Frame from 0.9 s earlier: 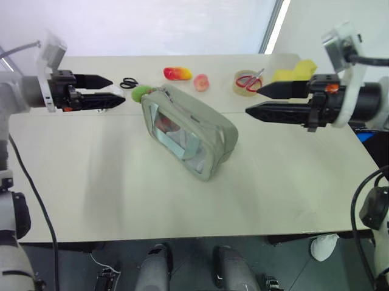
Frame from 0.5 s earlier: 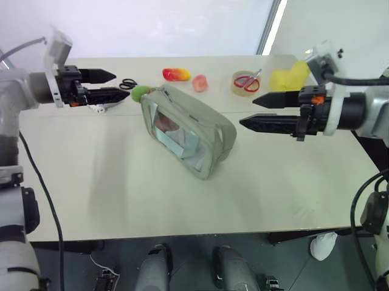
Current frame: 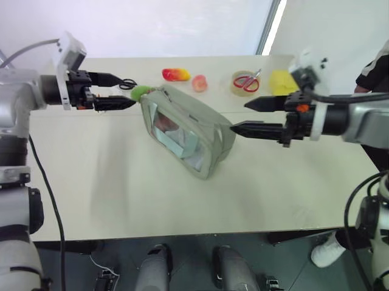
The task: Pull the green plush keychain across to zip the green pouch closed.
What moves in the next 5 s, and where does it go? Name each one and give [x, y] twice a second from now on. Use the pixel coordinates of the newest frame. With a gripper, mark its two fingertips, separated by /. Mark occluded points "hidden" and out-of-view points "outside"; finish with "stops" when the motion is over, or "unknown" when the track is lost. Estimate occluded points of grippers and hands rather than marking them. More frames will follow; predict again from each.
green plush keychain: [142, 94] [142, 94] [135, 115] [143, 111] [145, 110] [143, 110] [142, 112] [143, 112] [142, 113] [167, 106] [161, 101]
left gripper: [123, 81]/[136, 102] [121, 97]/[134, 118] [123, 97]/[136, 117] [128, 93]/[141, 114] [128, 92]/[141, 113] [126, 92]/[140, 112] [126, 95]/[139, 106] [130, 111]/[142, 122] [139, 113]/[145, 118] [165, 110]/[168, 114] [163, 98]/[171, 120]
right gripper: [244, 105]/[229, 128] [207, 127]/[197, 152] [221, 127]/[214, 138] [231, 120]/[229, 136] [223, 117]/[222, 130] [213, 116]/[212, 122] [212, 121]/[211, 127] stops

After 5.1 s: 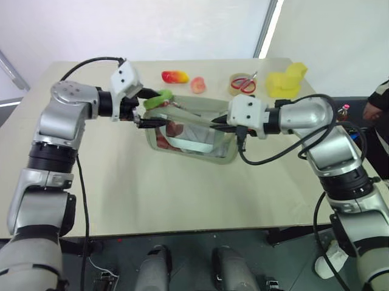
green zippered pouch: [191, 129] [191, 129] [191, 129] [190, 129] [194, 129] [195, 129] [196, 129] stops
green plush keychain: [158, 100] [157, 100] [156, 100] [155, 101] [155, 102] [155, 101] [155, 99] [156, 97] [229, 73] [279, 89] hidden
left gripper: [161, 95]/[170, 122] [144, 89]/[155, 113] [143, 105]/[155, 125] [145, 115]/[151, 120] [147, 118]/[152, 121] [147, 118]/[152, 122] [148, 119]/[153, 122] [149, 119]/[154, 122] stops
right gripper: [211, 121]/[210, 127] [210, 121]/[209, 127] [210, 122]/[209, 127] [210, 122]/[208, 128] [214, 94]/[210, 124] [196, 81]/[193, 109] [177, 87]/[174, 105] [158, 93]/[155, 101] [229, 72]/[226, 78] [266, 104]/[262, 114] [247, 125]/[241, 142]

